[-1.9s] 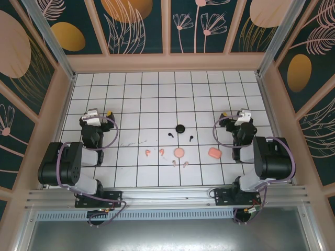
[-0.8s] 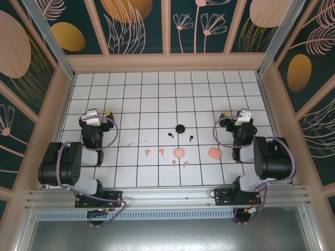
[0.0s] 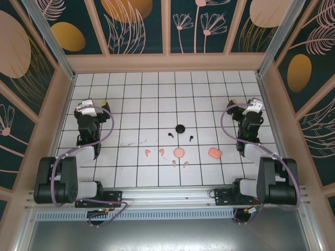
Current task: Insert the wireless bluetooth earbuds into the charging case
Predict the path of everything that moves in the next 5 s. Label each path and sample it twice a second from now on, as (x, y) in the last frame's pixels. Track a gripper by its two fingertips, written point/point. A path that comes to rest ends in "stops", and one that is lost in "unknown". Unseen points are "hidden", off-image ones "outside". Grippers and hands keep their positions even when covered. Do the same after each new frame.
coral pink charging case: (215, 153) (215, 153) (215, 153) (215, 153) (215, 153) (215, 153) (215, 153) (215, 153) (215, 153) (212, 147) (191, 122)
robot's left gripper: (84, 106)/(103, 102) (86, 96)/(102, 89) (109, 105)/(120, 98) (116, 113)/(128, 105) (113, 110)/(124, 99) (114, 113)/(124, 101) (121, 110)/(131, 100) (128, 107)/(138, 98) (128, 107)/(138, 98) (129, 108)/(139, 99) (128, 105)/(139, 97)
robot's right gripper: (235, 101)/(252, 106) (231, 97)/(246, 105) (201, 121)/(215, 127) (178, 137)/(194, 140) (175, 143)/(191, 145) (186, 144)/(201, 148) (210, 142)/(225, 150) (209, 149)/(224, 156) (208, 149)/(222, 155) (210, 150)/(220, 155) (184, 114)/(193, 118)

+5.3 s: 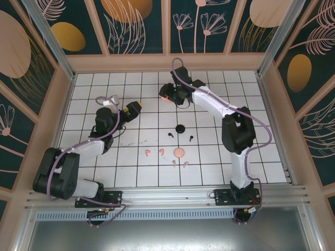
coral pink charging case: (167, 97) (156, 98) (147, 97) (145, 98) (145, 98) (147, 98) (152, 98) (159, 96) (159, 99) (158, 97) (159, 94)
robot's left gripper: (131, 108)/(140, 103) (139, 107)/(144, 104) (144, 106)/(148, 103) (144, 102)/(148, 100) (145, 100)/(146, 99) (145, 100)/(146, 99) (151, 100)/(152, 99) (158, 98)/(159, 98) (158, 100)/(159, 100) (157, 99)/(158, 99) (157, 96)/(157, 96)
robot's right gripper: (163, 94)/(171, 99) (151, 93)/(159, 100) (143, 93)/(151, 99) (141, 95)/(149, 101) (141, 95)/(149, 101) (139, 93)/(150, 102) (162, 77)/(173, 86) (172, 99)/(181, 99) (162, 99)/(169, 97) (163, 98)/(168, 97) (170, 100)/(176, 99)

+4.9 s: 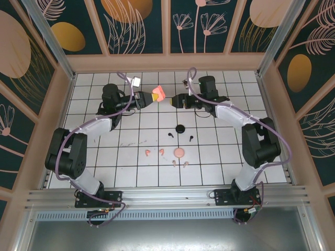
coral pink charging case: (159, 94) (159, 95) (158, 93) (158, 92) (158, 91) (157, 89) (169, 88) (172, 98) (169, 101) (163, 99) (163, 99)
robot's left gripper: (157, 95)/(157, 96) (157, 97)/(157, 97) (156, 95)/(157, 95) (156, 95)/(157, 95) (156, 94)/(156, 94) (156, 94)/(158, 95) (153, 82)/(161, 86) (157, 91)/(163, 96) (159, 99)/(163, 103) stops
robot's right gripper: (170, 101)/(176, 101) (168, 94)/(172, 94) (164, 95)/(166, 96) (163, 94)/(165, 95) (163, 94)/(164, 94) (164, 92)/(164, 92) (176, 90)/(176, 90) (179, 98)/(179, 98) (175, 101)/(175, 101) (169, 99)/(169, 99) (168, 98)/(168, 98)

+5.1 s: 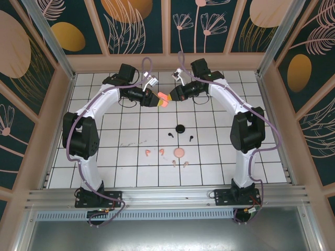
coral pink charging case: (163, 99) (162, 98) (152, 91) (132, 81) (116, 80) (113, 83) (113, 83) stops
robot's left gripper: (161, 101)/(162, 102) (161, 102)/(162, 103) (153, 91)/(155, 92) (131, 86)/(135, 87) (114, 83)/(118, 83) (114, 85)/(117, 85) stops
robot's right gripper: (168, 98)/(168, 98) (167, 97)/(171, 96) (164, 117)/(171, 116) (154, 141)/(165, 141) (143, 148)/(154, 150) (144, 149)/(153, 151) (146, 150)/(153, 151) (147, 150)/(153, 151) (147, 150)/(152, 151) stops

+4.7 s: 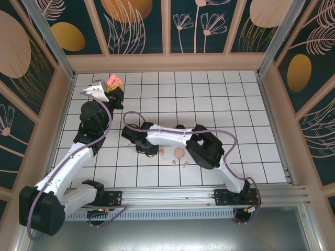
coral pink charging case: (114, 82) (116, 81) (116, 81) (126, 96) (138, 102) (152, 94) (159, 91) (161, 91) stops
robot's left gripper: (115, 85)/(119, 85) (117, 84)/(120, 83) (117, 84)/(121, 84) (125, 101)/(128, 102) (139, 106)/(142, 108) (154, 94)/(156, 97) (158, 92)/(161, 95) (161, 93)/(163, 96) stops
robot's right gripper: (147, 151)/(150, 151) (148, 144)/(151, 145) (164, 116)/(167, 117) (176, 98)/(179, 99) (173, 88)/(176, 89) (168, 80)/(171, 81) (163, 84)/(166, 84) (161, 86)/(164, 85) (160, 89)/(163, 88) stops

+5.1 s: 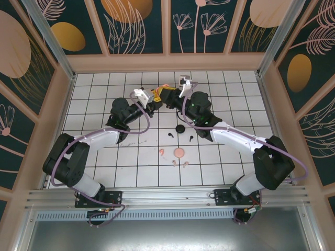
coral pink charging case: (162, 91) (162, 91) (162, 91) (162, 90) (161, 89) (160, 88) (158, 88) (158, 87) (152, 86) (137, 88) (125, 90)
coral pink earbud: hidden hidden hidden hidden hidden hidden hidden hidden (155, 87) (140, 87) (129, 88)
robot's left gripper: (162, 93)/(165, 96) (162, 92)/(165, 95) (163, 93)/(165, 95) (163, 93)/(165, 95) (162, 92)/(165, 95) (162, 91)/(164, 93) (161, 89)/(164, 92) (163, 89)/(165, 92) (154, 91)/(157, 93) (138, 92)/(142, 94) (126, 92)/(130, 93)
robot's right gripper: (161, 88)/(163, 88) (161, 88)/(163, 87) (161, 89)/(163, 88) (160, 89)/(164, 88) (158, 88)/(164, 87) (157, 82)/(165, 82) (153, 80)/(164, 80) (159, 78)/(170, 78) (173, 96)/(184, 97) (164, 146)/(175, 145) (156, 149)/(166, 147)

